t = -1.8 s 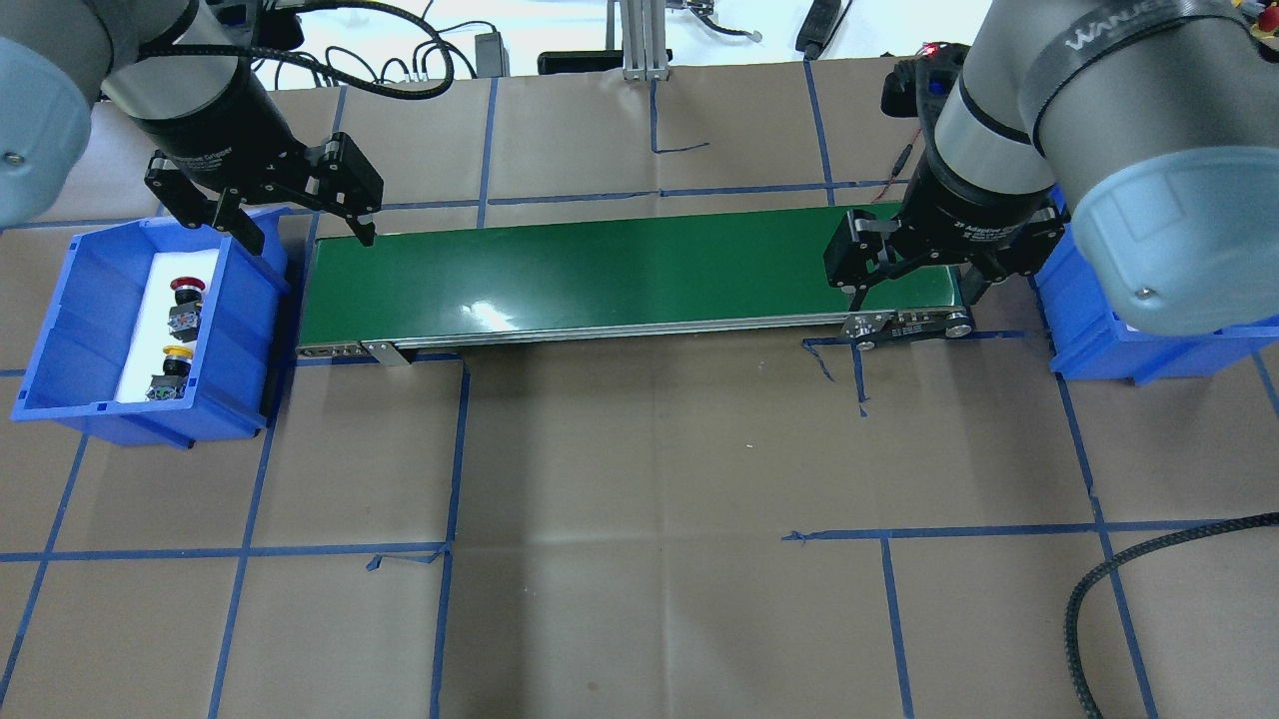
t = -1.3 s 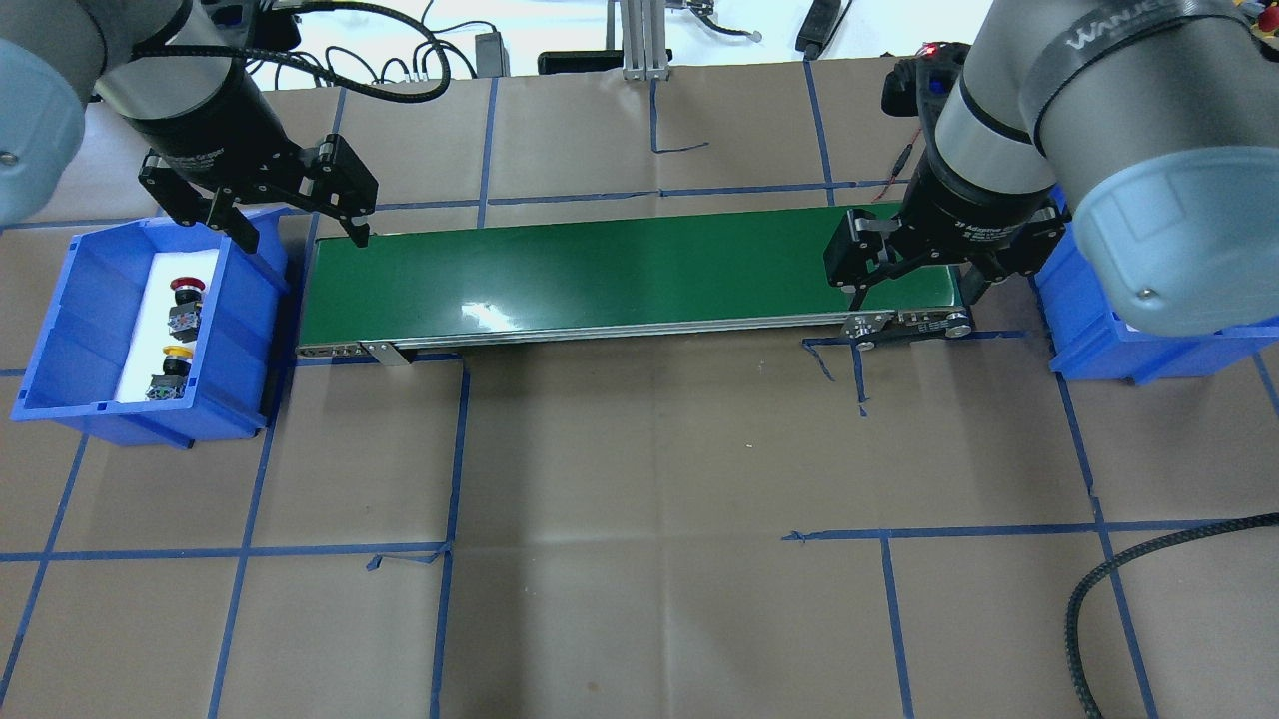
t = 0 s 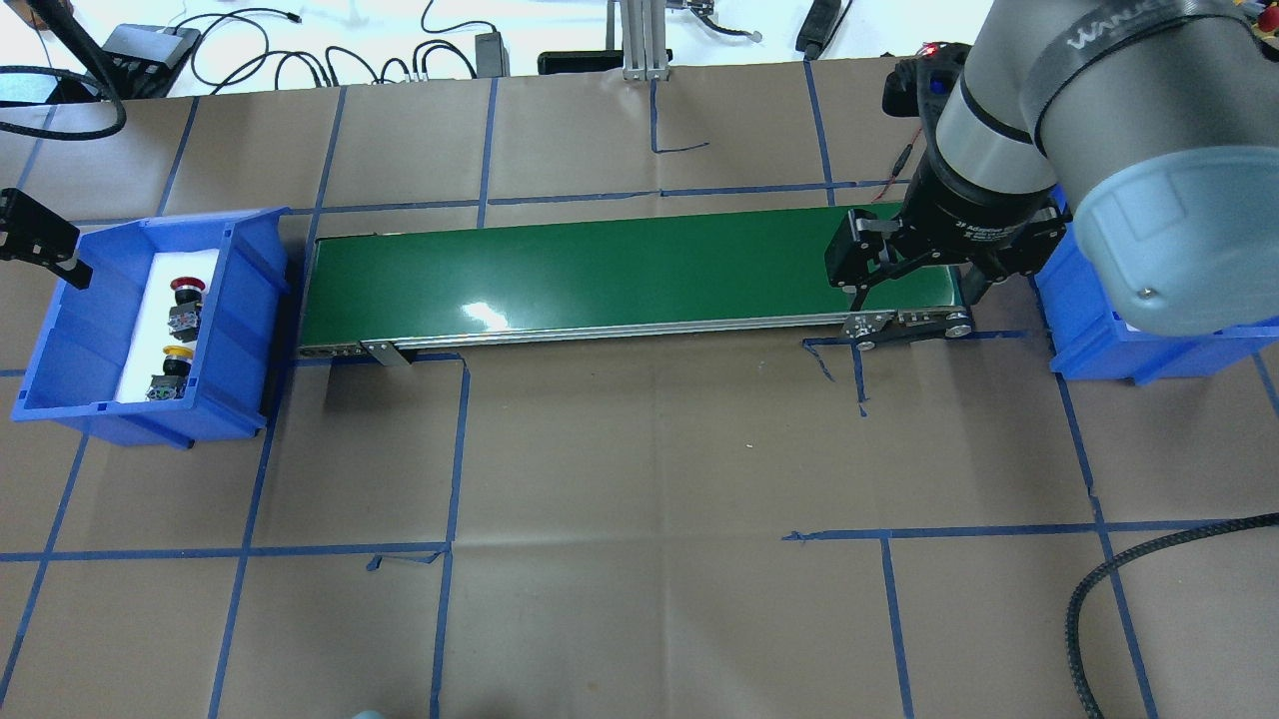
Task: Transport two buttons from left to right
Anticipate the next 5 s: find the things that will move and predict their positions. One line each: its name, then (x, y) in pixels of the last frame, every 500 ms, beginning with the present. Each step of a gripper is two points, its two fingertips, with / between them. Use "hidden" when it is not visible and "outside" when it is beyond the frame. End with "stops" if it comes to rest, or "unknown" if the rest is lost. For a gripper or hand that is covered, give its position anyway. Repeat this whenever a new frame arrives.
yellow push button: (172, 372) (172, 372) (172, 372) (172, 372) (172, 372) (171, 372) (164, 369) (119, 336) (73, 293) (143, 245) (268, 238)
robot's left gripper: outside/(86, 281) outside/(73, 319) (57, 352)/(132, 347) (107, 363)/(177, 360) (138, 383)/(205, 381) (146, 387)/(210, 385) (161, 384)/(192, 382) (123, 347)/(155, 346) (63, 303)/(99, 301) (126, 247)/(164, 243) (269, 250)/(305, 243)

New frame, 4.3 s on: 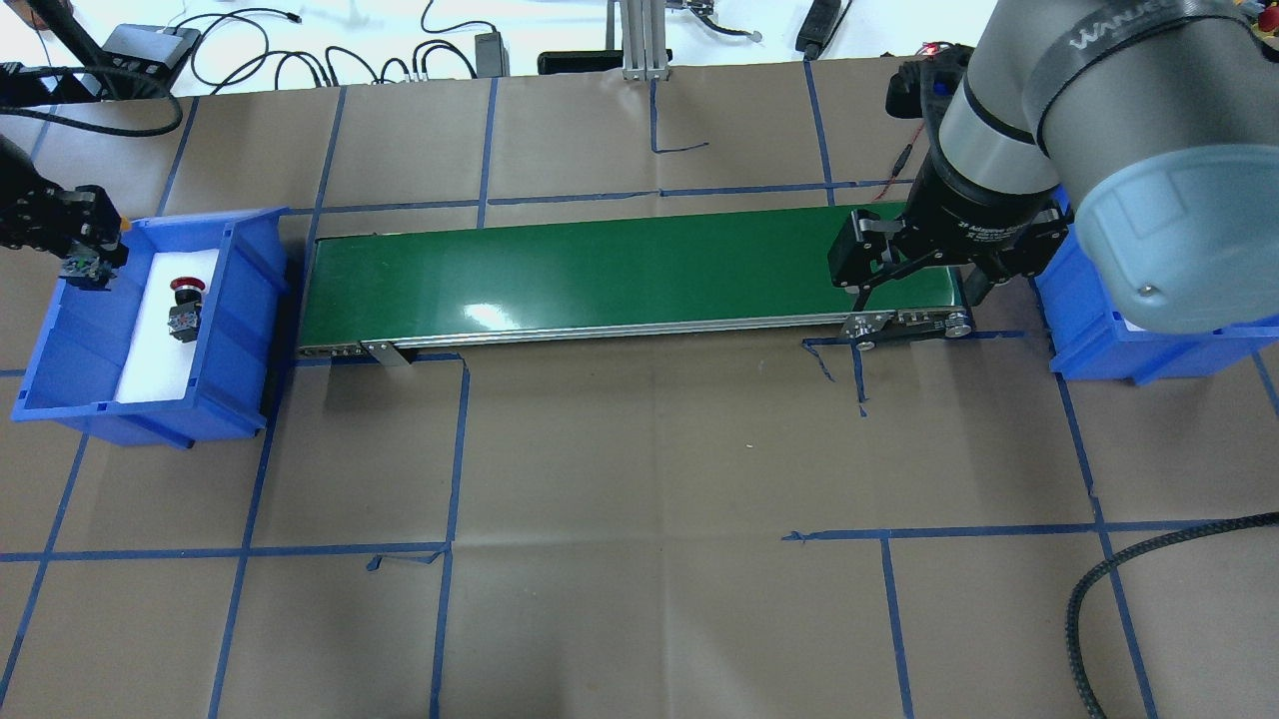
yellow push button: (96, 254) (230, 234) (339, 247) (362, 274) (374, 277) (395, 276) (414, 274) (432, 274) (451, 273) (469, 272) (487, 270)
robot's left gripper: (85, 262)/(123, 259) (223, 244)/(259, 238) (329, 257)/(362, 252) (355, 282)/(387, 277) (353, 282)/(394, 275) (307, 232)/(380, 222) (262, 181)/(343, 174) (188, 185)/(269, 175) (81, 223)/(159, 215) (77, 256)/(151, 248) (118, 291)/(189, 284)

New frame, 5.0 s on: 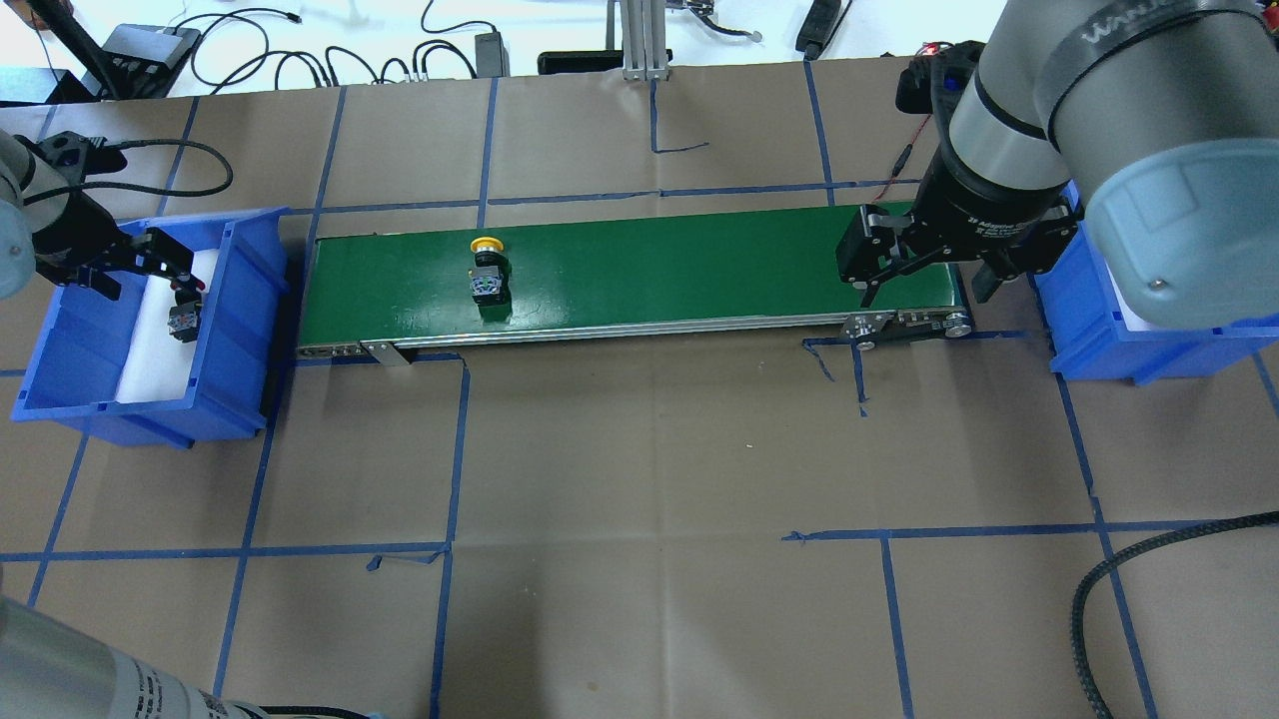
yellow push button: (488, 270) (506, 270) (523, 268) (540, 268) (557, 266) (574, 265) (590, 264) (606, 264) (627, 262) (644, 262) (661, 260)
red push button: (186, 308) (186, 308) (186, 308) (185, 306) (166, 291) (164, 264) (182, 233) (202, 204) (284, 211) (308, 241) (334, 272)
robot's left gripper: (120, 293)/(191, 286) (147, 310)/(214, 304) (160, 316)/(224, 310) (171, 313)/(217, 309) (162, 302)/(190, 299) (112, 265)/(143, 262) (94, 231)/(127, 229) (194, 210)/(227, 209) (277, 213)/(309, 212) (303, 245)/(334, 245) (328, 278)/(357, 280)

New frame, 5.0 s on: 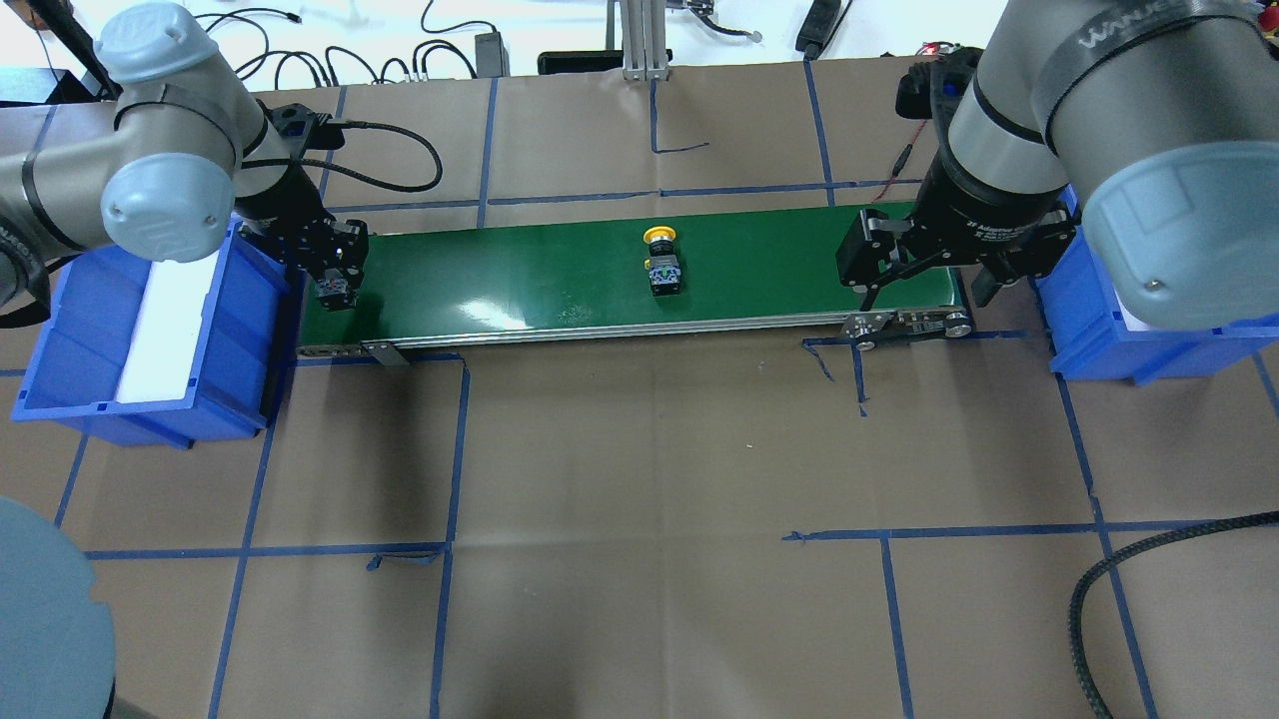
yellow push button: (661, 260) (681, 258) (699, 257) (717, 256) (736, 256) (754, 255) (773, 253) (792, 252) (814, 250) (890, 217) (1090, 170)
red push button: (336, 274) (348, 283) (352, 283) (358, 281) (377, 278) (395, 276) (414, 276) (431, 274) (450, 274) (469, 272) (488, 272)
robot's left gripper: (329, 279)/(358, 281) (344, 290)/(371, 293) (343, 284)/(371, 286) (329, 272)/(372, 276) (287, 233)/(358, 239) (276, 219)/(357, 217) (287, 232)/(377, 224) stops
robot's right gripper: (868, 300)/(973, 297) (860, 304)/(965, 301) (848, 298)/(948, 295) (830, 226)/(923, 223) (803, 174)/(887, 171) (770, 176)/(848, 177) (756, 223)/(828, 226) (755, 241)/(825, 242) (783, 258)/(820, 257) (865, 231)/(899, 227) (1063, 173)/(1101, 166)

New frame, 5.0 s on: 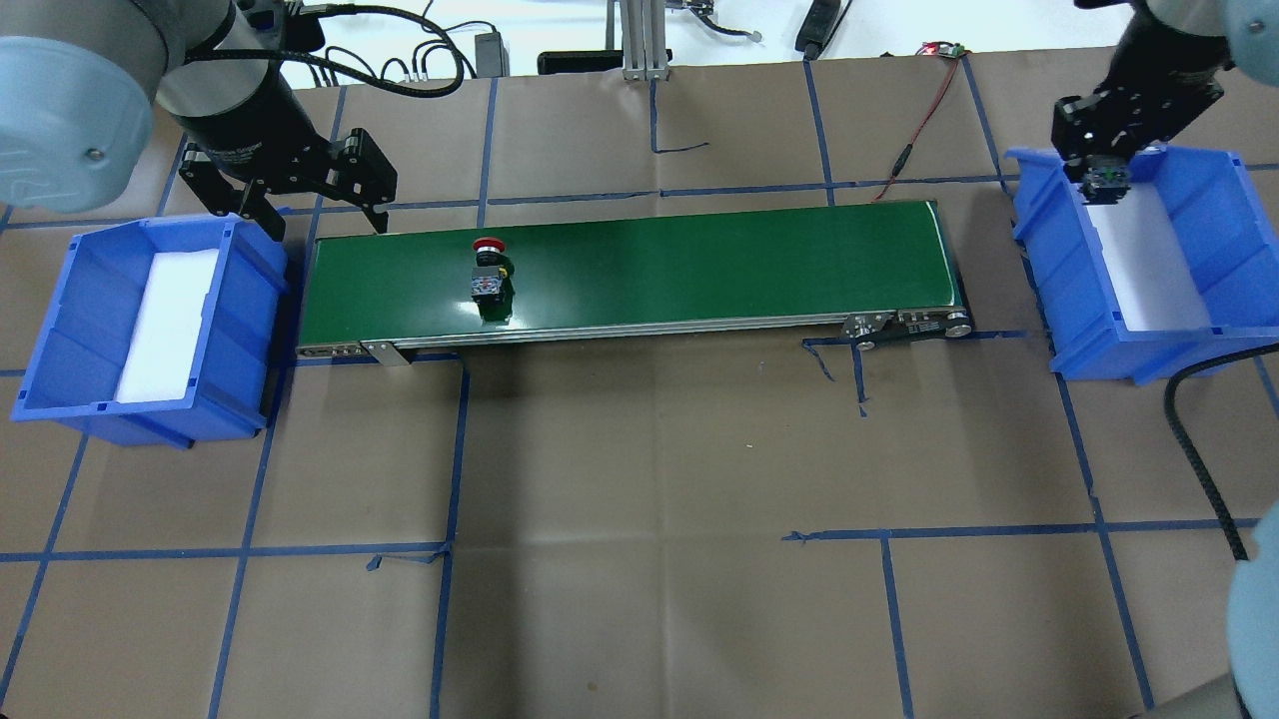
yellow push button: (1103, 168) (1180, 220) (1170, 272) (1147, 305) stops
red push button: (490, 272) (507, 270) (525, 270) (544, 268) (564, 266) (581, 266) (601, 264) (619, 262) (638, 262) (655, 260) (674, 260)
robot's right gripper: (1072, 174)/(1110, 168) (1163, 221)/(1197, 214) (1154, 281)/(1185, 275) (1126, 323)/(1154, 316) (1121, 322)/(1161, 312) (1144, 279)/(1213, 262) (1178, 172)/(1265, 144) (1089, 140)/(1189, 134) (930, 163)/(1036, 154) (860, 219)/(962, 217) (829, 239)/(922, 243)

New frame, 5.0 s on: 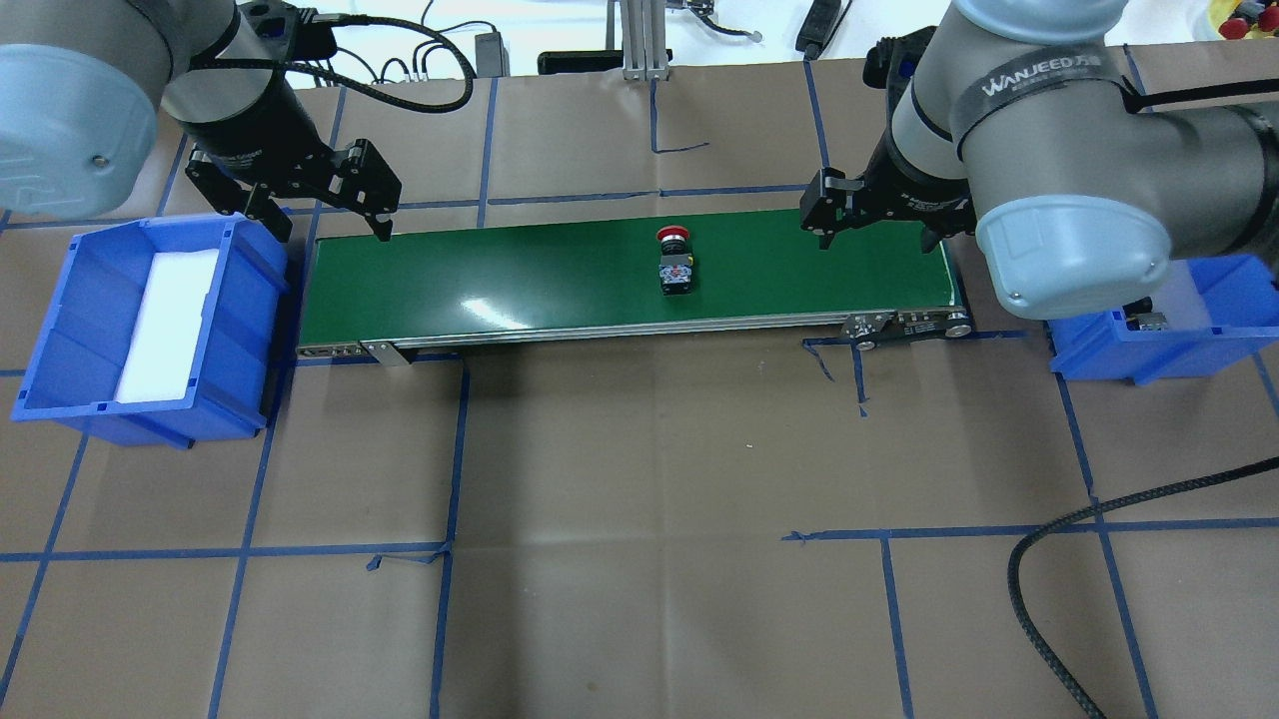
red push button: (675, 260) (695, 258) (713, 256) (732, 256) (750, 254) (767, 254) (786, 252) (803, 251) (920, 203) (1037, 155) (1154, 107)
robot's right gripper: (829, 238)/(921, 242) (833, 233)/(920, 240) (812, 214)/(895, 224) (803, 206)/(882, 215) (787, 213)/(863, 221) (767, 227)/(841, 233) (759, 243)/(831, 249) (763, 251)/(829, 256) (814, 244)/(846, 244) (963, 149)/(1000, 146) (1142, 104)/(1182, 103)

